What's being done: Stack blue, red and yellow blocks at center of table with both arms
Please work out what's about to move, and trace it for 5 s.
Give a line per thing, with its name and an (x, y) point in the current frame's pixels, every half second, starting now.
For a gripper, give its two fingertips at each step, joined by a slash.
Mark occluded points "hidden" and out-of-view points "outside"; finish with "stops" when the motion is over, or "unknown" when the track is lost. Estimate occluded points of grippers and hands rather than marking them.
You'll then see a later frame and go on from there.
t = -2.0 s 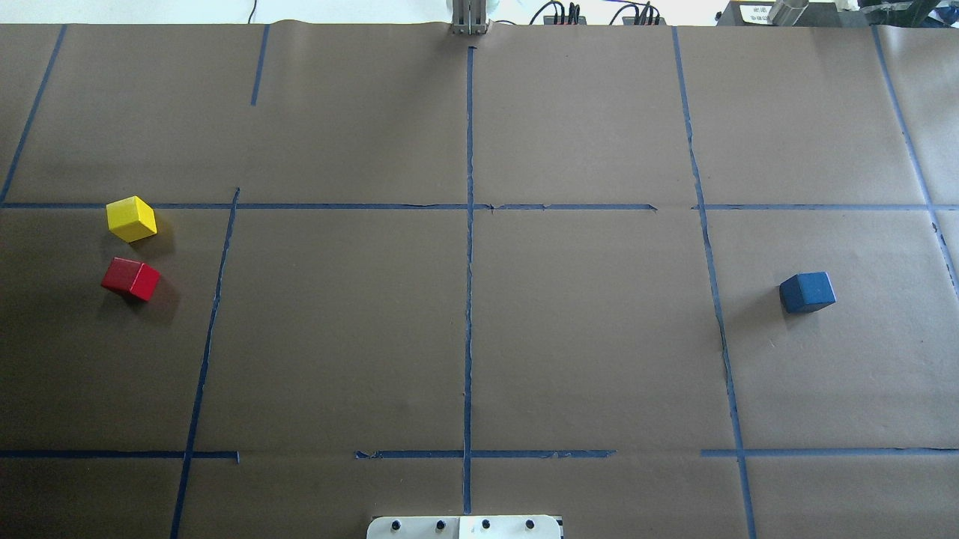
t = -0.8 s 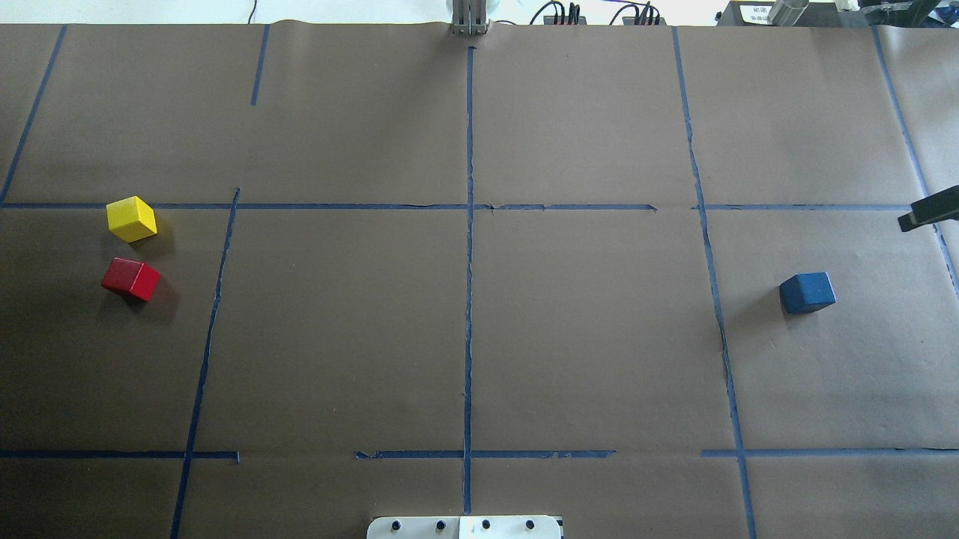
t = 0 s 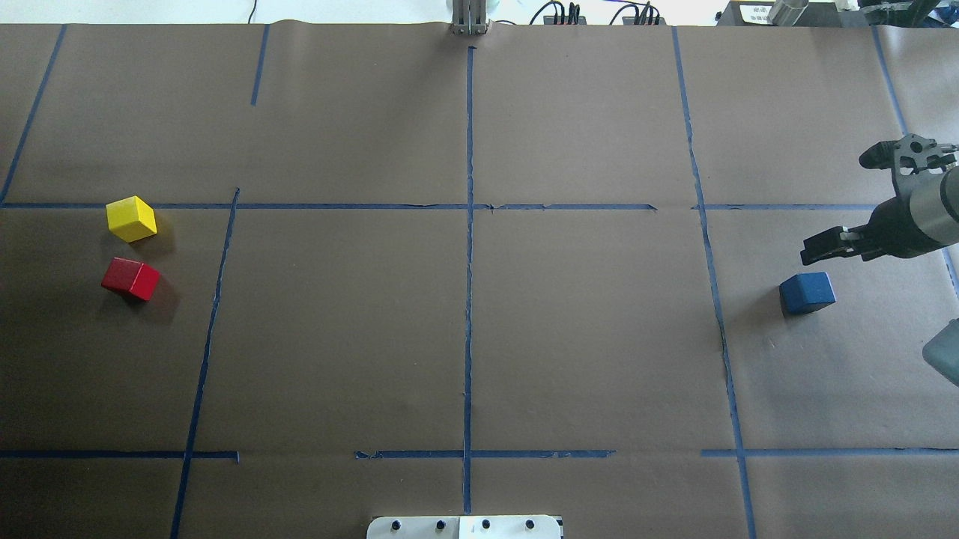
blue block: (806, 292) (806, 292) (805, 293) (800, 290) (771, 271) (671, 253) (540, 241) (463, 252) (469, 260) stops
robot's right gripper: (786, 273)/(840, 268) (782, 293)/(835, 287) (777, 308)/(830, 302) (777, 309)/(814, 304) (738, 282)/(767, 278) (622, 237)/(653, 236) (493, 242)/(525, 244) (442, 269)/(474, 270) (444, 276)/(480, 277) (436, 243)/(491, 247) (515, 176)/(570, 180)

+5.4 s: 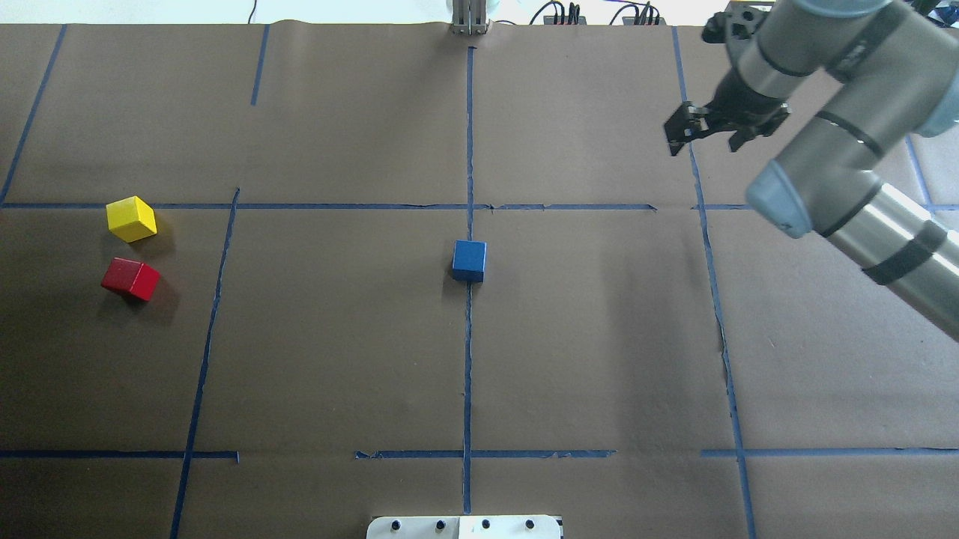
red block: (130, 280) (130, 280) (130, 280) (130, 280) (130, 280) (130, 280) (130, 280) (131, 280) (133, 280) (136, 278) (153, 267)
robot's left gripper: outside outside outside outside outside (33, 250)/(84, 262) (81, 280)/(133, 289) (100, 284)/(152, 292) (114, 279)/(163, 287) (129, 281)/(159, 286) (165, 258)/(194, 262)
robot's right gripper: (640, 159)/(694, 157) (830, 193)/(881, 178) outside outside stops

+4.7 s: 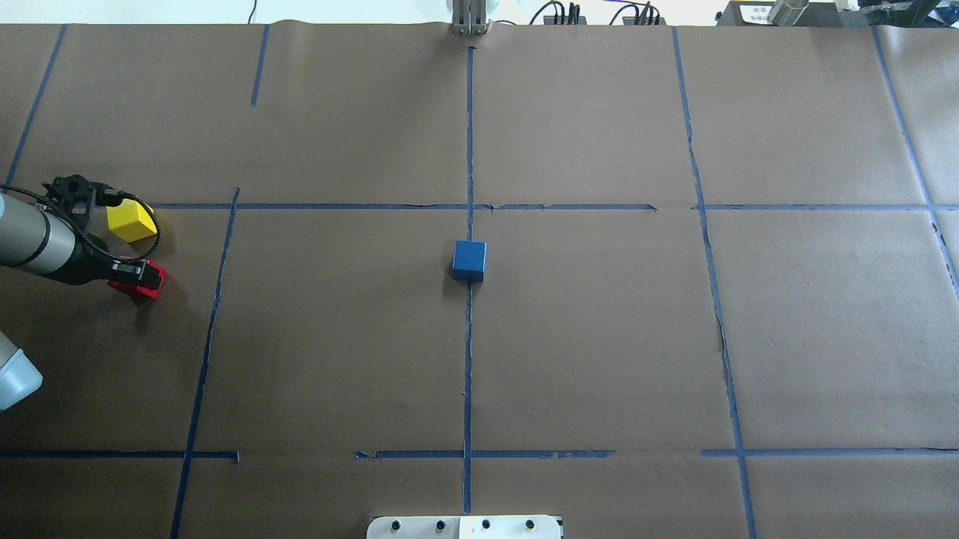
red block: (138, 277) (200, 257) (316, 242) (400, 251) (472, 251) stops
robot's left gripper: (136, 276)/(165, 281) (198, 244)/(228, 247) (315, 246)/(348, 246) (424, 258)/(458, 255) (460, 256)/(494, 254) (457, 257)/(491, 256) (455, 258)/(489, 258) (453, 260)/(487, 260) (449, 257)/(497, 256) (441, 228)/(498, 228) (317, 183)/(375, 187)

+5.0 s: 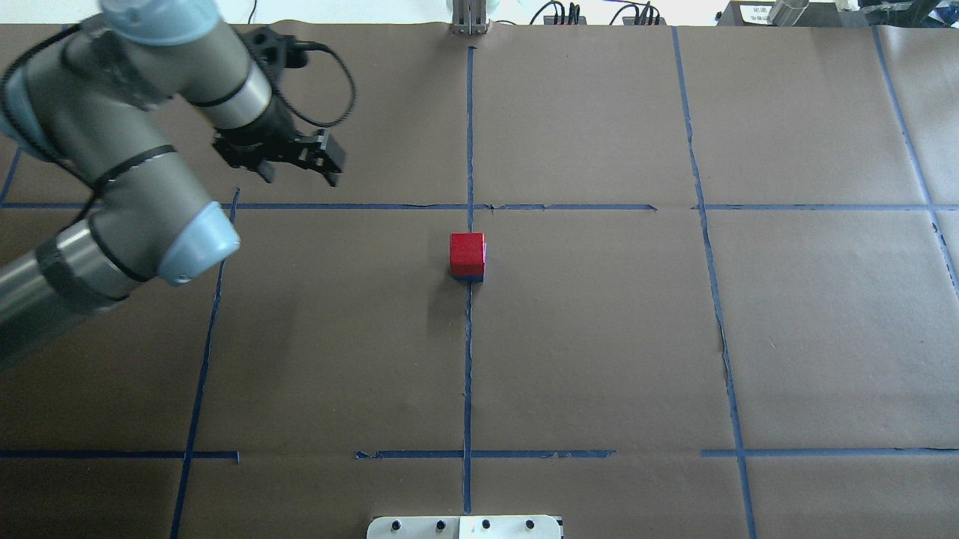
yellow block: hidden (132, 219) (132, 219) (132, 219) (132, 219) (126, 220) (146, 204) (230, 174) (341, 179) (438, 215) (456, 226)
robot's left gripper: (306, 182)/(364, 186) (148, 198)/(208, 197) (90, 223)/(151, 217) (95, 229)/(152, 223) (100, 229)/(154, 224) (118, 227)/(154, 224) (135, 217)/(166, 214) (220, 171)/(252, 169) (334, 170)/(370, 171) (422, 216)/(459, 218) (441, 229)/(477, 229)

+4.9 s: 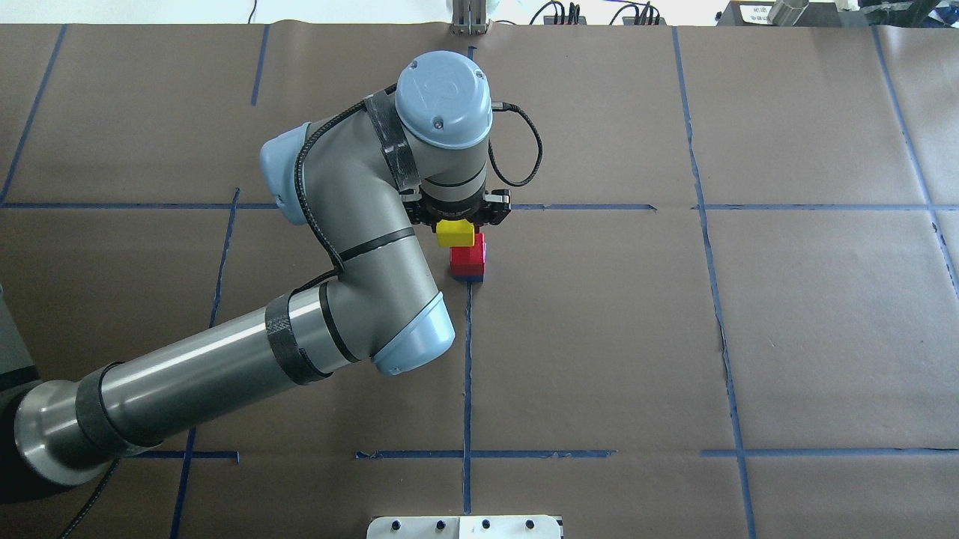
robot's left gripper: (440, 227)/(476, 227) (442, 232)/(478, 232) (449, 234)/(484, 234) (452, 238)/(488, 238) (452, 241)/(488, 240) (448, 240)/(493, 239) (426, 211)/(490, 209) (262, 171)/(326, 179) (19, 152)/(79, 170) outside outside

